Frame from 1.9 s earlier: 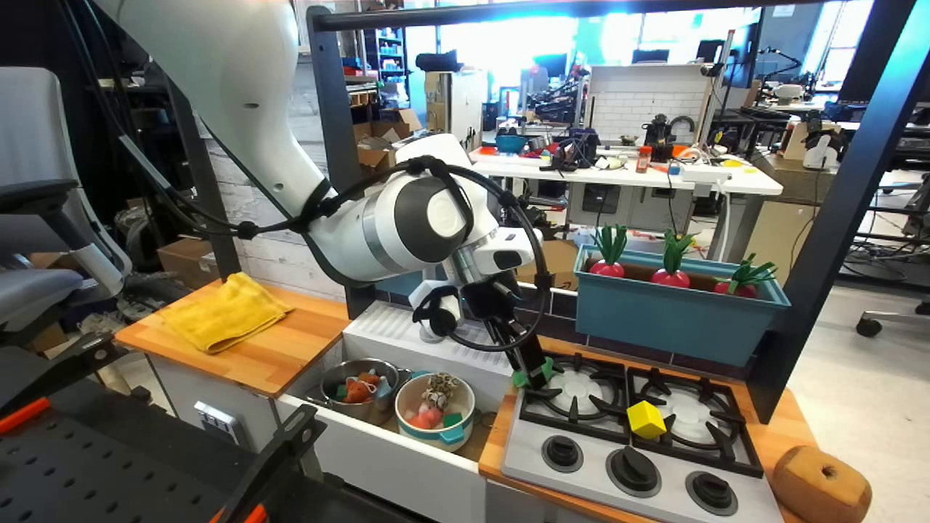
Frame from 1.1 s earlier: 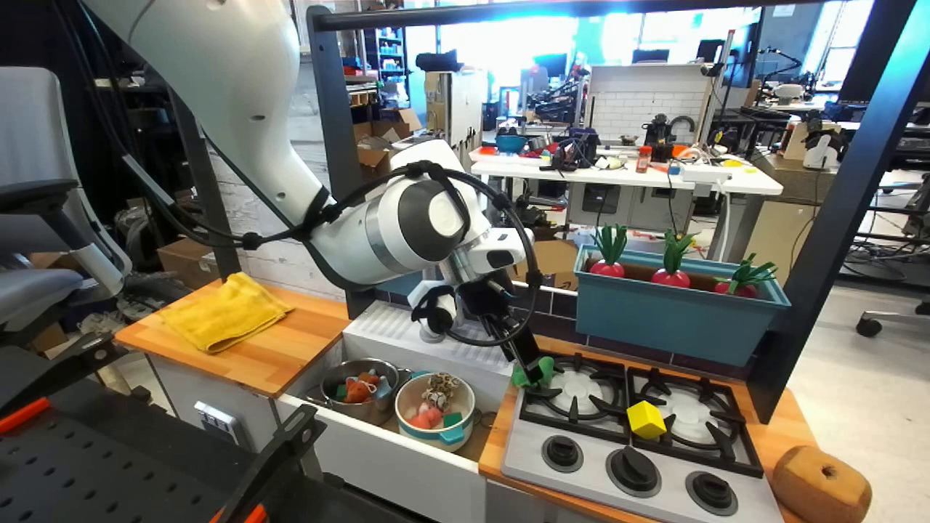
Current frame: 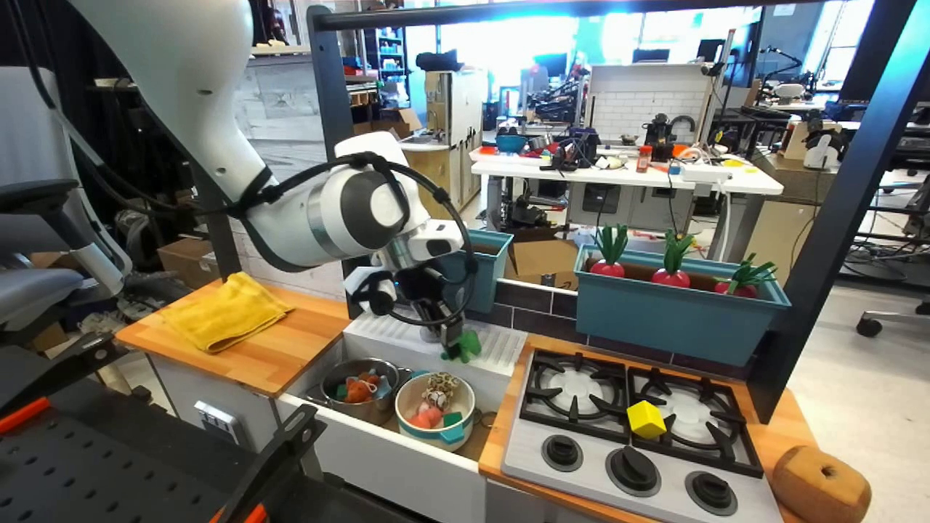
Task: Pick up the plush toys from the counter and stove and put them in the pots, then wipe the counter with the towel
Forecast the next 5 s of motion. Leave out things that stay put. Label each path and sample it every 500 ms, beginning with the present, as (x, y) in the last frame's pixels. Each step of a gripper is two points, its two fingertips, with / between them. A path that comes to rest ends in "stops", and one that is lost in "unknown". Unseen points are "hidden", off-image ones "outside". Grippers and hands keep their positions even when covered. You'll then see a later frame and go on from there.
green plush toy: (461, 346) (411, 348) (433, 376) (447, 416) stops
yellow plush cube: (645, 420) (645, 420) (645, 420) (645, 420) (645, 420) (645, 420) (645, 420) (645, 420) (642, 418) (631, 408) (578, 370)
gripper: (457, 356)/(453, 353) (399, 357)/(394, 354) (421, 364)/(409, 357) (428, 343)/(391, 334) (547, 322)/(495, 308) (546, 334)/(498, 315) (669, 419)/(610, 380) (687, 447)/(634, 401) (665, 441)/(629, 407) (649, 425)/(628, 404) (591, 390)/(569, 371)

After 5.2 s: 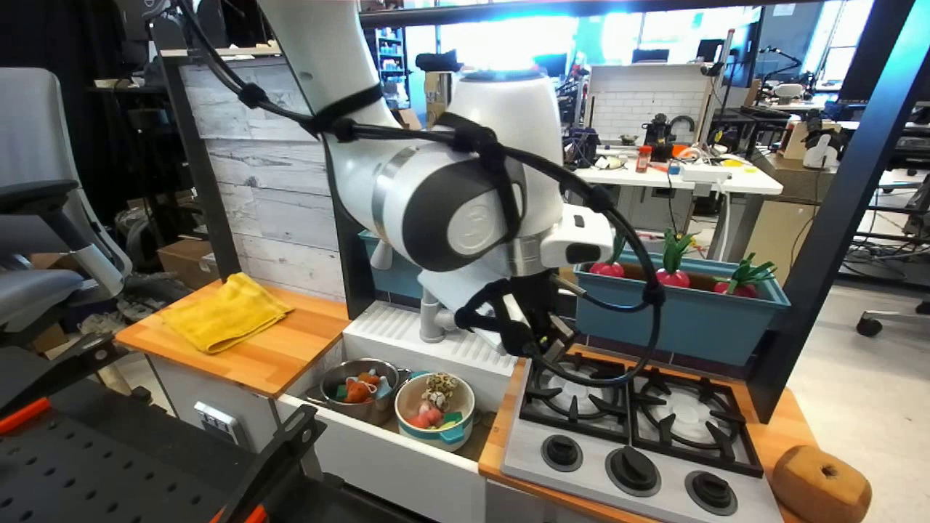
yellow plush cube: (543, 346) (450, 381) (416, 402) stops
gripper: (546, 369)/(523, 351) (463, 395)/(442, 379) (467, 392)/(429, 372) (490, 400)/(413, 383) (442, 362)/(357, 351) (365, 335)/(293, 324) (269, 282)/(211, 272) (271, 290)/(216, 280) (264, 278)/(215, 276) (252, 301)/(206, 299) (245, 324)/(199, 321)

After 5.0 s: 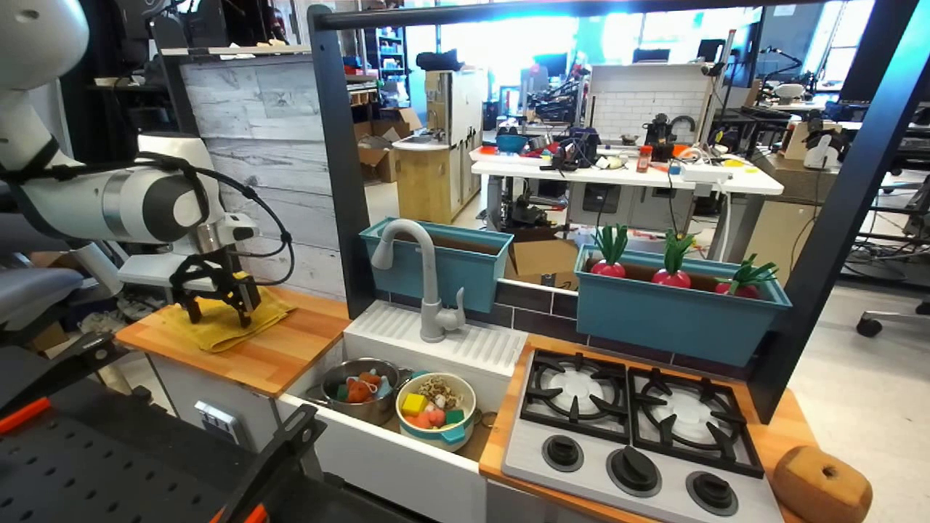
yellow towel: (227, 314) (276, 314) (254, 315) (218, 315) (234, 315) (281, 317) (237, 323) (247, 330) (257, 337) (234, 334) (179, 324)
gripper: (245, 324)/(199, 321) (305, 324)/(264, 318) (272, 337)/(229, 330) (239, 344)/(192, 339) (267, 336)/(222, 337) (317, 330)/(274, 329) (253, 345)/(207, 343) (221, 343)/(173, 343) (280, 359)/(233, 363) (293, 369)/(243, 368) (190, 348)/(136, 350)

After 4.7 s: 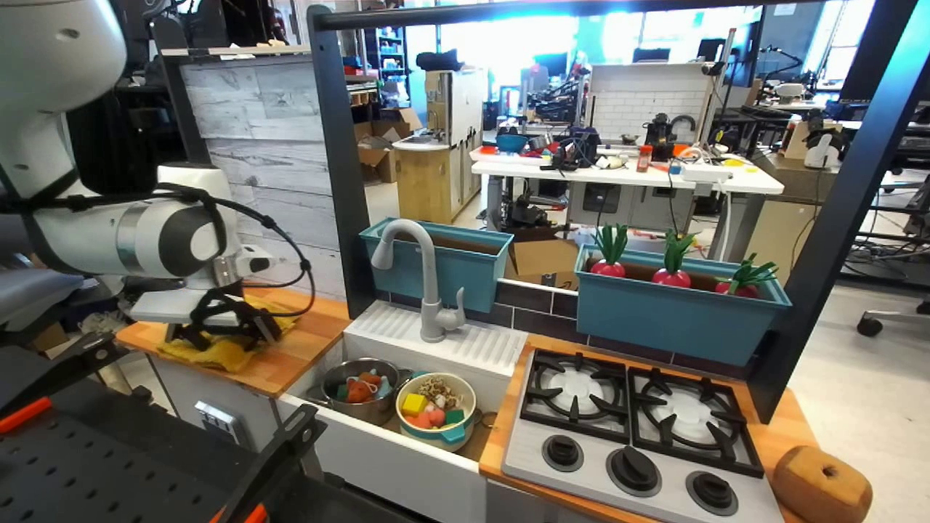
yellow towel: (227, 333) (156, 319) (151, 317) (151, 316) (183, 319) (260, 332) (226, 316) (267, 310) (211, 315) (182, 323) (259, 343)
gripper: (257, 361)/(207, 361) (183, 342)/(131, 345) (267, 336)/(224, 339) (204, 340)/(157, 343) (207, 341)/(163, 344) (281, 339)/(243, 340) (231, 330)/(191, 331) (298, 324)/(262, 326) (267, 343)/(227, 344) (197, 351)/(153, 351) (273, 355)/(234, 353)

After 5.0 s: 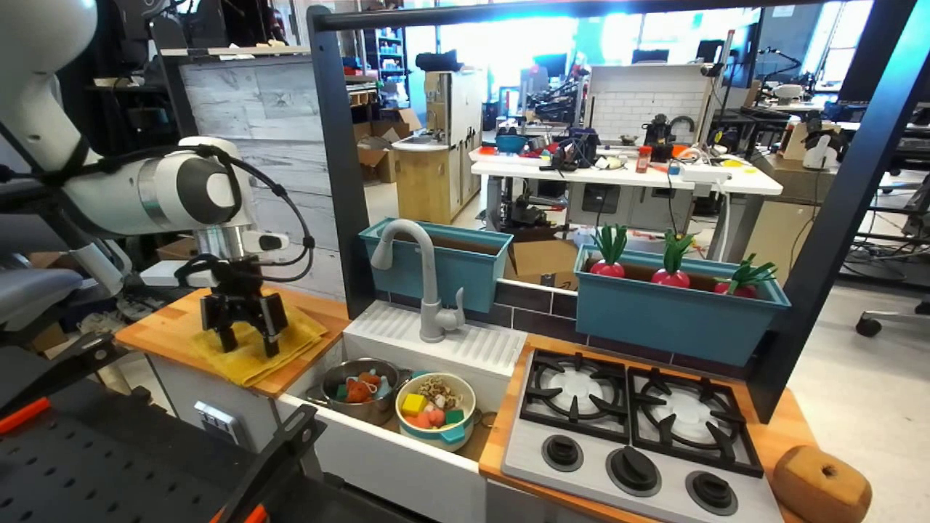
yellow towel: (259, 343) (210, 324) (229, 320) (210, 320) (183, 320) (235, 329) (246, 327) (202, 320) (200, 322) (240, 330) (194, 323)
gripper: (273, 355)/(234, 353) (233, 344)/(191, 343) (240, 340)/(199, 342) (288, 353)/(249, 353) (203, 347)/(161, 343) (245, 348)/(205, 347) (287, 335)/(249, 334) (197, 340)/(154, 336) (253, 344)/(213, 343) (277, 337)/(238, 335) (194, 340)/(152, 332)

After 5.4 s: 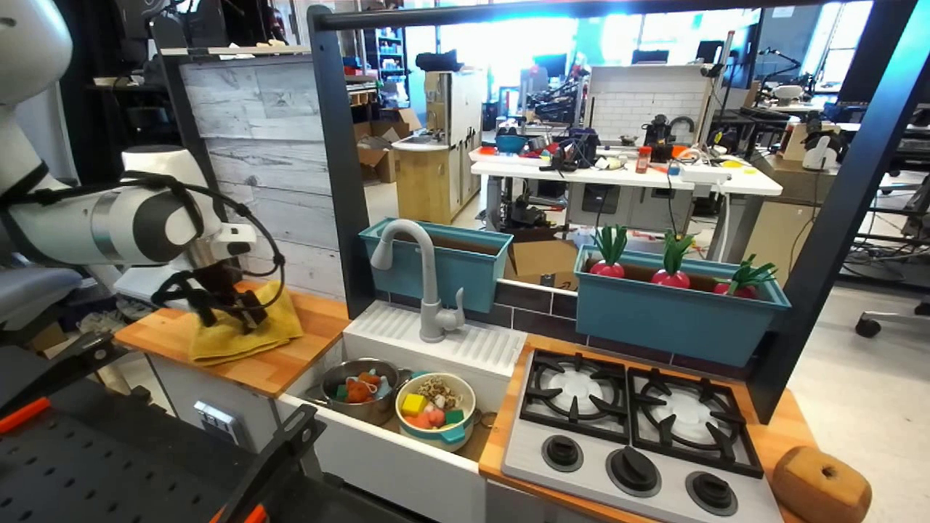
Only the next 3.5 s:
yellow towel: (248, 325) (273, 325) (187, 317) (250, 330) (294, 334) (226, 330) (203, 317) (201, 315)
gripper: (251, 336)/(214, 327) (275, 328)/(238, 319) (191, 330)/(152, 314) (256, 335)/(225, 317) (266, 345)/(236, 328) (200, 361)/(166, 346) (180, 340)/(141, 325) (146, 288)/(92, 272)

